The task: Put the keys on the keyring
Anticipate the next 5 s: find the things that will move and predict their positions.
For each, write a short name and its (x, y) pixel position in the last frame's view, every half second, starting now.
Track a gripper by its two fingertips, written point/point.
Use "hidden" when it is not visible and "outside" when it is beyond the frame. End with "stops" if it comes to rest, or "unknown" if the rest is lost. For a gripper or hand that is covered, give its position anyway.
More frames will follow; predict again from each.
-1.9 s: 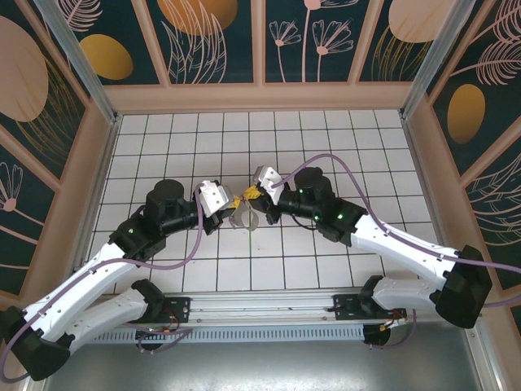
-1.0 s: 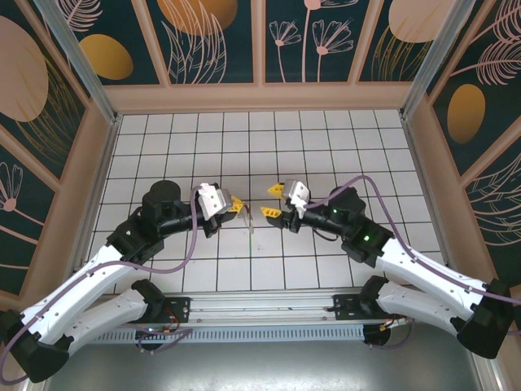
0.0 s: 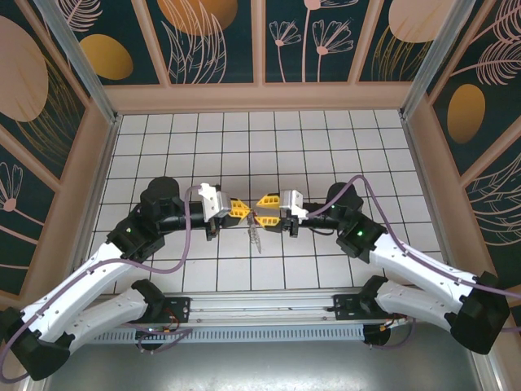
metal keyring plate with rings: (255, 232) (255, 233) (253, 223) (255, 222) (258, 226) (254, 224) (256, 224) (256, 223) (254, 223) (255, 226) (256, 226)
robot's left gripper: (249, 210)/(249, 210) (250, 211)/(250, 211) (249, 204)/(250, 211) (254, 207)/(254, 207) (256, 207)/(256, 207) (256, 209)/(256, 209) (259, 208)/(259, 208) (253, 203)/(255, 209) (256, 204)/(257, 210) (257, 208)/(257, 208) (259, 209)/(259, 209)
robot's right gripper: (256, 217)/(257, 206) (254, 213)/(254, 210) (254, 206)/(254, 206) (256, 207)/(256, 207) (259, 209)/(259, 208) (257, 211)/(258, 206) (260, 209)/(260, 209) (261, 206)/(261, 206) (260, 207)/(260, 207) stops

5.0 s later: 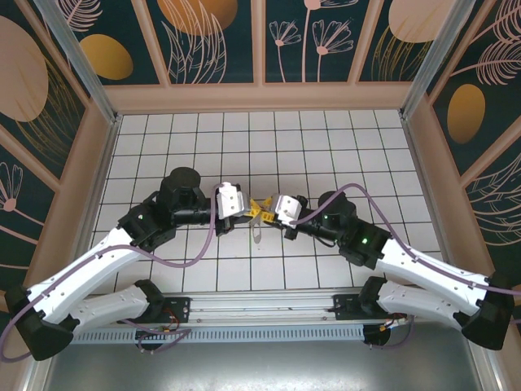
robot's left gripper: (259, 210)/(259, 210) (261, 214)/(261, 214) (261, 214)/(261, 214) (261, 214)/(261, 214) (261, 215)/(261, 215) (260, 216)/(260, 216) (258, 204)/(259, 214) (254, 201)/(256, 210) (253, 200)/(255, 209) (254, 200)/(256, 208) (258, 208)/(258, 208)

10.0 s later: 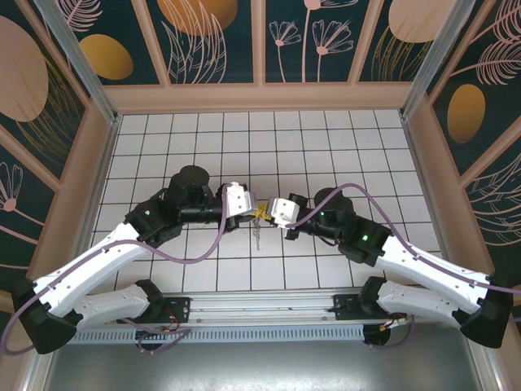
key with red tag: (260, 215) (261, 210) (258, 204) (264, 210) (267, 214) stops

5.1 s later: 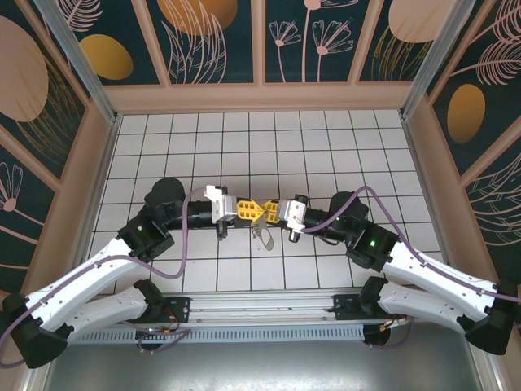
metal keyring plate with rings: (262, 232) (262, 232) (262, 231) (263, 231) (262, 232) (259, 232) (260, 232) (261, 229) (261, 218) stops
robot's left gripper: (263, 212)/(263, 212) (261, 212)/(261, 212) (261, 212)/(261, 212) (262, 212)/(262, 212) (263, 212)/(263, 212) (261, 212)/(261, 212) (262, 213)/(262, 213) (263, 213)/(263, 213) (259, 194)/(261, 205) (259, 197)/(260, 202) (260, 205)/(260, 205)
robot's right gripper: (261, 210)/(261, 209) (270, 216)/(273, 206) (273, 214)/(277, 204) (274, 215)/(277, 206) (266, 216)/(267, 211) (263, 215)/(264, 211) (263, 214)/(264, 209) (265, 211)/(265, 211) (266, 201)/(266, 201) (265, 203)/(265, 203) (264, 206)/(265, 202)

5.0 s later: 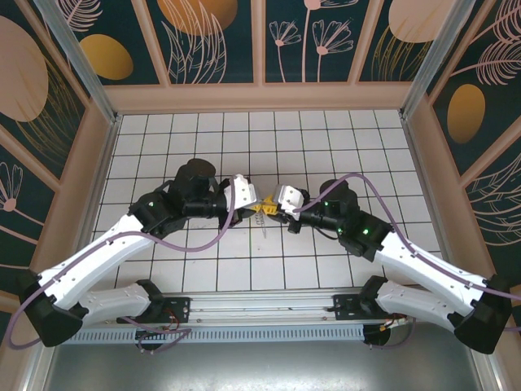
metal keyring plate with rings: (261, 221) (260, 226) (260, 232) (260, 232) (260, 232) (261, 233) (259, 232) (259, 233) (260, 231) (261, 226) (259, 207)
key with red tag: (265, 212) (267, 217) (269, 223) (269, 220) (268, 221) (266, 224) (265, 226) (267, 224) (267, 217) (268, 207) hidden
robot's left gripper: (260, 205)/(260, 205) (261, 211)/(261, 211) (263, 215)/(263, 215) (262, 214)/(262, 214) (262, 214)/(262, 214) (262, 214)/(262, 214) (262, 214)/(262, 214) (263, 214)/(263, 214) (263, 214)/(263, 214) (261, 208)/(261, 208) (249, 199)/(255, 212)
robot's right gripper: (264, 206)/(265, 202) (264, 212)/(265, 206) (267, 217)/(268, 210) (274, 213)/(276, 205) (270, 224)/(273, 210) (267, 230)/(269, 213) (266, 235)/(268, 212) (266, 236)/(268, 212) (263, 224)/(264, 220) (271, 205)/(271, 205) (261, 185)/(261, 185)

